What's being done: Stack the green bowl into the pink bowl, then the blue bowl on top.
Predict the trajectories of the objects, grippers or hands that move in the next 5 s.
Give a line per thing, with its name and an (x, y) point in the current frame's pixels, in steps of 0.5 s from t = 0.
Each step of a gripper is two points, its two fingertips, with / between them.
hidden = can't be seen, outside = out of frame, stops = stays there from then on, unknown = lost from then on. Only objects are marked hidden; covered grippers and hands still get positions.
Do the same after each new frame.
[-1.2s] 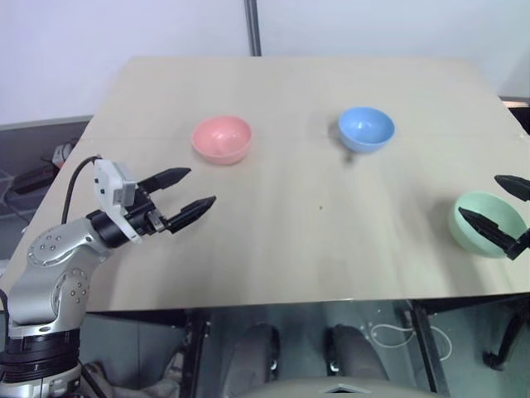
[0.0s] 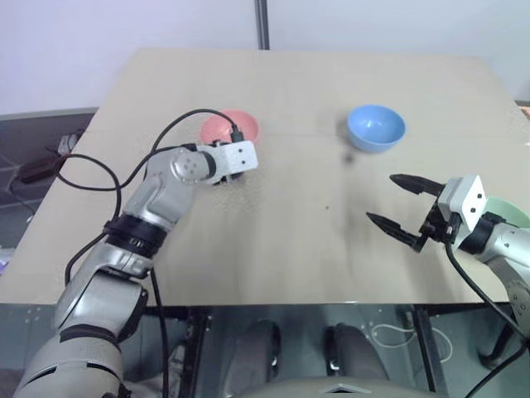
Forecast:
pink bowl: (229, 134) (280, 160) (344, 193) (339, 195) (336, 194) (334, 194) (334, 194) (332, 194) (329, 193) (332, 193) (337, 194)
green bowl: (496, 227) (496, 227) (496, 227) (496, 227) (452, 193) (393, 164) (337, 188) (333, 189) (330, 188) (332, 188) (337, 189)
blue bowl: (376, 129) (376, 129) (376, 129) (376, 129) (373, 128) (369, 128) (369, 128) (367, 127) (371, 117) (359, 129) (340, 171)
left gripper: (235, 143)/(240, 166) (282, 170)/(278, 196) (337, 205)/(326, 237) (314, 159)/(316, 207) (296, 155)/(303, 199) (288, 158)/(299, 198) (280, 162)/(296, 201) (269, 161)/(288, 199) (263, 162)/(284, 200) (262, 158)/(284, 195) (254, 154)/(279, 186)
right gripper: (366, 213)/(389, 176) (382, 216)/(411, 183) (400, 217)/(435, 188) (445, 223)/(481, 211) (409, 205)/(434, 199) (359, 188)/(375, 179) (329, 188)/(344, 160) (361, 141)/(377, 119) (355, 143)/(369, 130) (349, 156)/(357, 144) (346, 185)/(355, 161)

